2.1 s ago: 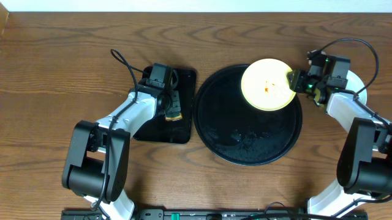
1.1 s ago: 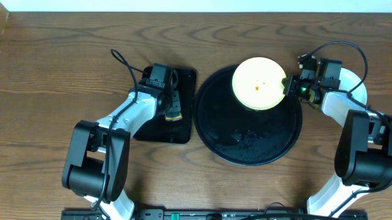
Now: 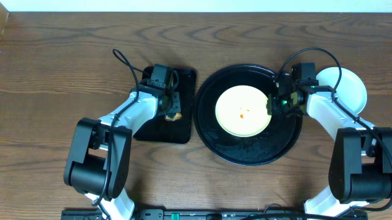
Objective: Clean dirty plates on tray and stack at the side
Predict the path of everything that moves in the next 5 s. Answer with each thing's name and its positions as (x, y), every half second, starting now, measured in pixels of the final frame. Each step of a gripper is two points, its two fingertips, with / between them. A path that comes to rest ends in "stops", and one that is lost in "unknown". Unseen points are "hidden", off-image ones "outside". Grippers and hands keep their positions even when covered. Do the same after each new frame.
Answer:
green and yellow sponge: (173, 108) (167, 105) (167, 103) (168, 98) (166, 82) (160, 55) (157, 41) (154, 33) stops
robot's left gripper: (171, 107)/(172, 106) (159, 101)/(175, 102) (160, 105)/(173, 106) (167, 100)/(168, 100) (164, 86)/(165, 86) (161, 57)/(163, 57) (157, 47)/(159, 47) (154, 36)/(156, 37) stops

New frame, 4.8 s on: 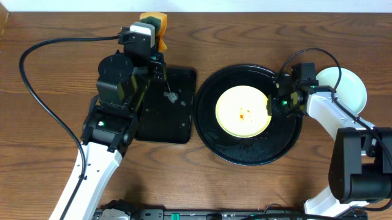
yellow plate: (243, 111) (243, 111) (243, 111) (243, 111) (243, 111) (241, 113) (233, 116) (232, 115) (231, 115) (232, 118) (232, 119)
green and yellow sponge: (154, 32) (154, 32) (158, 59) (162, 87) (167, 106) (184, 96) (228, 102) (227, 105) (214, 105) (200, 94) (219, 112)
robot's left gripper: (154, 36)/(156, 37) (154, 36)/(155, 36) (157, 42)/(158, 43) (164, 97)/(165, 98) (163, 110)/(164, 110) (183, 82)/(184, 82) (234, 113)/(235, 113) (236, 121)/(237, 122) (211, 119)/(212, 119) (187, 91)/(188, 91) (219, 115)/(221, 116)
robot's right gripper: (268, 107)/(268, 107) (268, 107)/(268, 107) (268, 107)/(268, 107) (268, 107)/(268, 107) (268, 107)/(268, 107) (267, 109)/(267, 109) (257, 113)/(257, 113) (257, 114)/(257, 114) (257, 114)/(257, 114) (257, 111)/(257, 111) (258, 110)/(258, 110)

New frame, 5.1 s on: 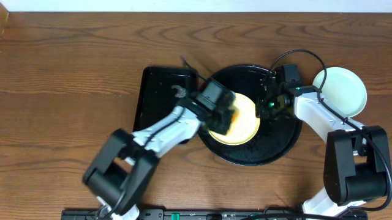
yellow plate: (232, 119) (229, 112) (228, 114) (228, 115) (228, 115) (228, 114) (228, 114) (225, 116) (217, 109) (233, 92) (251, 88)
green and yellow sponge: (227, 119) (213, 111) (195, 98) (204, 95) (214, 101) (202, 98) (183, 98) (172, 102) stops
robot's left gripper: (225, 124)/(226, 124) (205, 106)/(206, 106) (187, 88)/(189, 88) (203, 88)/(204, 88) (212, 104)/(213, 104) (198, 86)/(199, 87) (163, 95)/(165, 95) (162, 100)/(165, 101) stops
robot's right gripper: (258, 110)/(258, 110) (256, 112)/(256, 112) (255, 112)/(255, 112) (255, 112)/(255, 112) (255, 112)/(255, 112) (255, 112)/(255, 112) (255, 113)/(257, 113) (249, 113)/(249, 113) (241, 104)/(241, 104) (261, 84)/(261, 84) (277, 77)/(277, 77)

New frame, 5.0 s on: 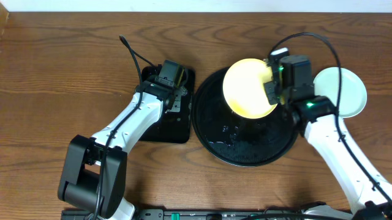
yellow plate: (251, 88) (255, 90) (259, 88) (302, 79) (333, 80) (340, 92) stops
robot's left gripper: (161, 100)/(165, 101) (161, 100)/(165, 101) (161, 100)/(165, 101) (161, 100)/(165, 101) (161, 100)/(165, 101) (159, 97)/(166, 97) (144, 86)/(158, 86) (134, 103)/(156, 102) (119, 119)/(146, 117) stops
robot's right gripper: (277, 77)/(277, 77) (276, 77)/(276, 77) (281, 76)/(281, 76) (329, 78)/(329, 78) (366, 89)/(369, 91) (340, 88)/(349, 93) (305, 90)/(323, 96) (279, 107)/(308, 109) (294, 117)/(330, 116) (294, 134)/(330, 134) (296, 141)/(332, 140)

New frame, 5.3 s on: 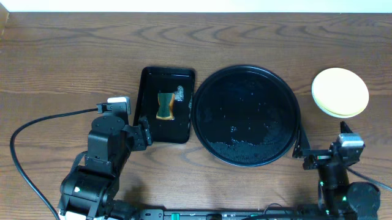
robot's left gripper: (119, 119)/(146, 117) (119, 119)/(146, 117) (119, 119)/(146, 117) (119, 119)/(146, 117) (119, 124)/(146, 122) (110, 133)/(134, 128) (106, 125)/(131, 122) (108, 126)/(134, 124) stops
robot's right gripper: (301, 124)/(341, 123) (289, 123)/(325, 121) (286, 126)/(320, 124) stops

